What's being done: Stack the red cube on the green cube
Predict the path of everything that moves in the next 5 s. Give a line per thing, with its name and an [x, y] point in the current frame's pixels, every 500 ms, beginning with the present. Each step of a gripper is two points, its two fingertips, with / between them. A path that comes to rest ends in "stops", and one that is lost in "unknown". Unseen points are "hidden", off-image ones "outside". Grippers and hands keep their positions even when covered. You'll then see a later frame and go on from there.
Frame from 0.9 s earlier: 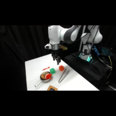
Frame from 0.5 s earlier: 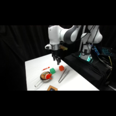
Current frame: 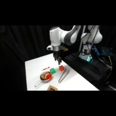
red cube: [62, 68] [62, 68] [62, 68] [62, 68] [62, 68] [62, 68] [61, 68] [61, 67] [61, 66] [59, 64] [55, 64]
gripper: [56, 60]/[59, 64] [57, 61]/[61, 65] [59, 62]/[63, 66] [60, 64]/[63, 67] [60, 65]/[63, 68] [60, 66]/[64, 70] [61, 67]/[63, 70] [61, 67]/[62, 69] [60, 65]/[62, 67] [58, 63]/[60, 65] [55, 63]/[56, 65]

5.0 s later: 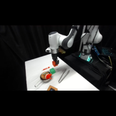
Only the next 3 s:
red cube: [55, 64] [53, 65] [53, 66] [52, 67] [52, 68] stops
gripper: [55, 63]/[56, 65] [53, 64]/[54, 66] [52, 65]/[53, 67] [52, 66]/[53, 69] [51, 66]/[53, 70] [51, 65]/[53, 69] [50, 60]/[52, 64]

